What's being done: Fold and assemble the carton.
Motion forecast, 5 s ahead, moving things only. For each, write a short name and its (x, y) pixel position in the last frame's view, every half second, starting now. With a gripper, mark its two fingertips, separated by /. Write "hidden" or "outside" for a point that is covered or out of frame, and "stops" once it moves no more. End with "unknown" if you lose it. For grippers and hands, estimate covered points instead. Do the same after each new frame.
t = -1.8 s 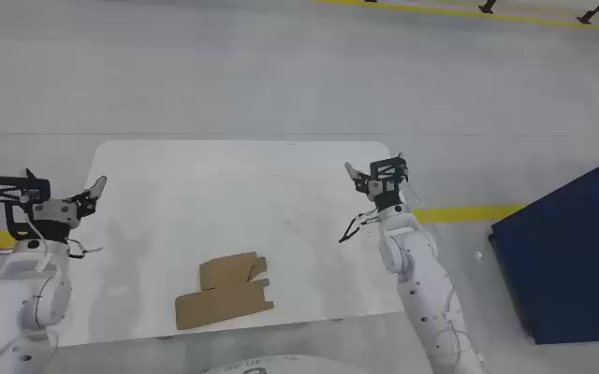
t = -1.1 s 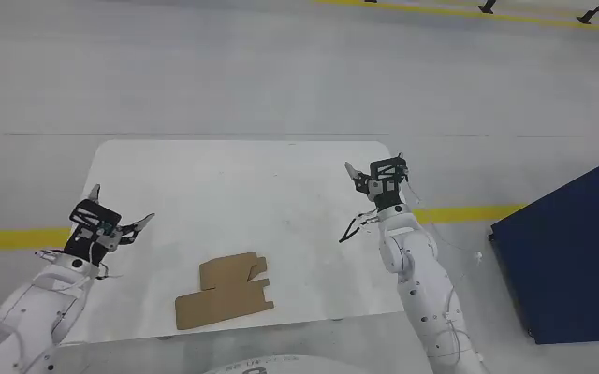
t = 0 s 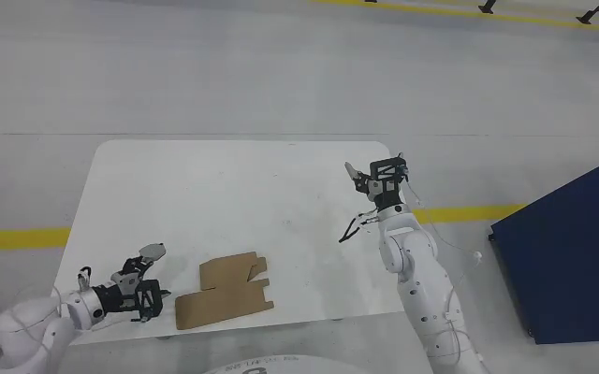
brown cardboard carton: (225, 292) (225, 292) (225, 292) (226, 291) (230, 290) (239, 287) (257, 278) stops
robot's left gripper: (162, 243)/(170, 294) (158, 245)/(168, 290) (172, 272)/(164, 305) (192, 283)/(173, 311) (203, 290)/(182, 315) (211, 292)/(193, 311) (214, 294)/(213, 295) (199, 277)/(198, 277) (173, 268)/(171, 285) (164, 266)/(170, 291) (176, 271)/(175, 297)
robot's right gripper: (342, 165)/(394, 154) (342, 165)/(394, 154) (342, 165)/(394, 154) (342, 165)/(394, 154) (342, 165)/(394, 154) (342, 165)/(394, 154) (342, 165)/(394, 154) (342, 165)/(394, 154) (320, 182)/(367, 162) (286, 227)/(319, 187) (283, 259)/(298, 210)

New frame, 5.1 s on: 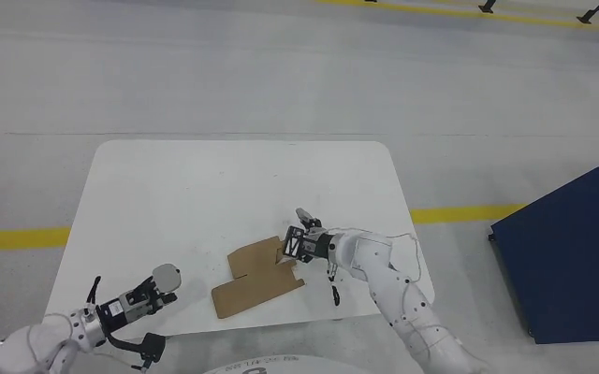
brown cardboard carton: (258, 278) (255, 276) (231, 281) (216, 283) (208, 287) (206, 280) (206, 270) (206, 263) (205, 263) (204, 264) (194, 259)
robot's left gripper: (179, 271)/(176, 297) (179, 271)/(176, 297) (179, 271)/(176, 297) (179, 271)/(176, 297) (179, 271)/(176, 297) (179, 271)/(176, 297) (179, 271)/(176, 297) (189, 264)/(186, 289) (211, 252)/(206, 280) (215, 258)/(213, 266) (195, 256)/(196, 256)
robot's right gripper: (284, 261)/(298, 212) (282, 267)/(292, 219) (262, 278)/(266, 227) (245, 293)/(239, 240) (241, 298)/(231, 246) (235, 281)/(231, 260) (237, 263)/(237, 262) (239, 267)/(239, 266) (240, 271)/(240, 270) (240, 273)/(240, 272) (255, 289)/(254, 246)

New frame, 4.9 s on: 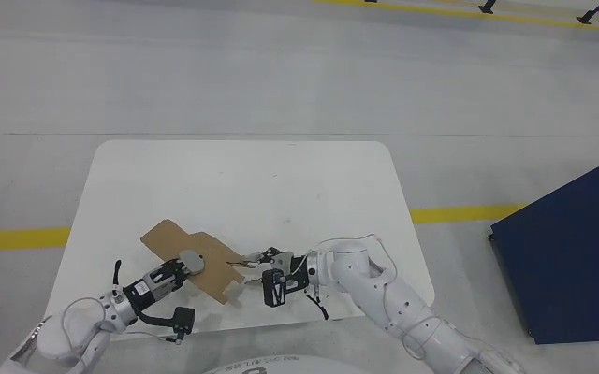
brown cardboard carton: (195, 259) (189, 260) (181, 232) (179, 225) (180, 208) (187, 196) (172, 175) (177, 161) (196, 165) (183, 165) (186, 156)
robot's left gripper: (203, 257)/(203, 258) (192, 259)/(192, 259) (182, 223)/(182, 224) (181, 222)/(182, 223) (183, 209)/(184, 210) (181, 193)/(182, 194) (156, 179)/(156, 180) (162, 166)/(162, 167) (186, 166)/(187, 166) (201, 169)/(201, 170) (194, 163)/(194, 163)
robot's right gripper: (246, 287)/(244, 257) (274, 294)/(282, 235) stops

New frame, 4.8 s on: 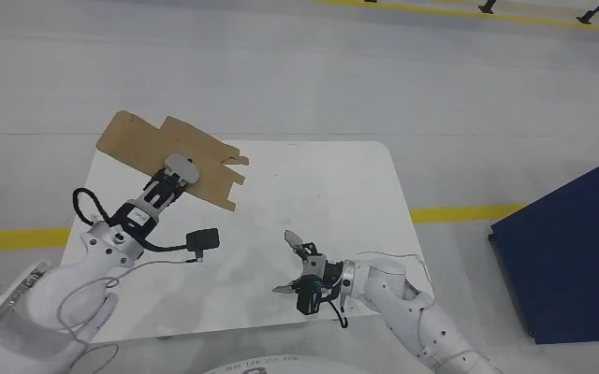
brown cardboard carton: (175, 157) (204, 154) (218, 154) (212, 161) (205, 167) (211, 174) (219, 178) (227, 183) (236, 190) (240, 198) (244, 197)
robot's left gripper: (193, 161)/(192, 162) (210, 158)/(210, 158) (238, 169)/(237, 169) (237, 169)/(237, 168) (212, 166)/(212, 167) (195, 167)/(195, 168) (205, 181)/(205, 182) (212, 184)/(212, 185) (221, 189)/(221, 190) (226, 195)/(226, 196) (210, 164)/(211, 206)
robot's right gripper: (274, 294)/(282, 235) (274, 294)/(282, 235) (274, 294)/(282, 235) (274, 294)/(282, 235) (274, 294)/(282, 235) (260, 276)/(273, 214) (249, 277)/(263, 212) (252, 247)/(270, 184) (249, 240)/(265, 185) (248, 219)/(254, 195) (254, 213)/(254, 212)

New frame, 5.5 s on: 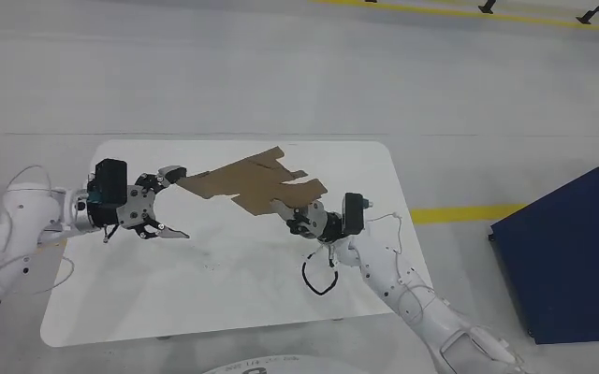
brown cardboard carton: (255, 182) (238, 176) (234, 170) (232, 173) (227, 179) (230, 167) (226, 165) (217, 163) (211, 169) (206, 178) (200, 177)
robot's left gripper: (185, 167)/(189, 240) (206, 178)/(206, 243) (227, 193)/(219, 245) (227, 194)/(221, 244) (225, 192)/(218, 250) (227, 182)/(220, 216) (233, 183)/(228, 211) (232, 188)/(231, 194) (217, 179)/(217, 180) (219, 174)/(219, 175) (192, 158)/(193, 159)
robot's right gripper: (272, 200)/(272, 199) (258, 196)/(258, 195) (255, 191)/(255, 190) (255, 191)/(255, 190) (246, 200)/(246, 199) (253, 188)/(253, 187) (250, 187)/(250, 186) (243, 188)/(243, 187) (258, 212)/(252, 160) (255, 216)/(245, 162) (259, 201)/(256, 156)

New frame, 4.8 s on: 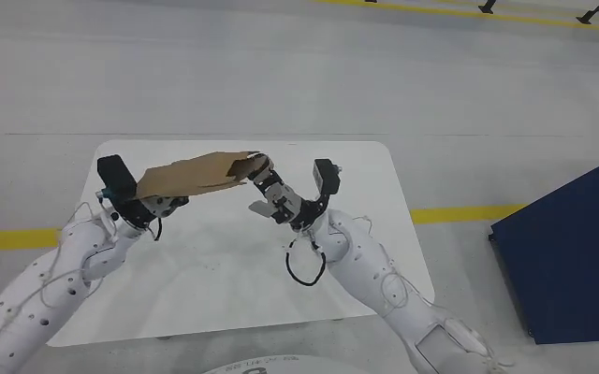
brown cardboard carton: (200, 175) (199, 179) (198, 181) (200, 174) (203, 166) (211, 164) (226, 170) (235, 172) (239, 174) (234, 175) (205, 166)
robot's left gripper: (203, 163)/(203, 164) (189, 162)/(189, 163) (193, 163)/(193, 163) (192, 162)/(193, 162) (171, 141)/(172, 142) (205, 150)/(205, 151) (220, 158)/(220, 159) (224, 167)/(225, 168) (224, 167)/(224, 168) (224, 167)/(225, 167) (191, 148)/(191, 149)
robot's right gripper: (254, 208)/(248, 159) (246, 198)/(253, 160) (224, 228)/(232, 180) (223, 189)/(242, 161) (235, 229)/(241, 179) (231, 263)/(218, 203) (237, 233)/(227, 184) (246, 226)/(235, 177) (266, 219)/(254, 170) (251, 223)/(241, 176) (283, 229)/(274, 175)

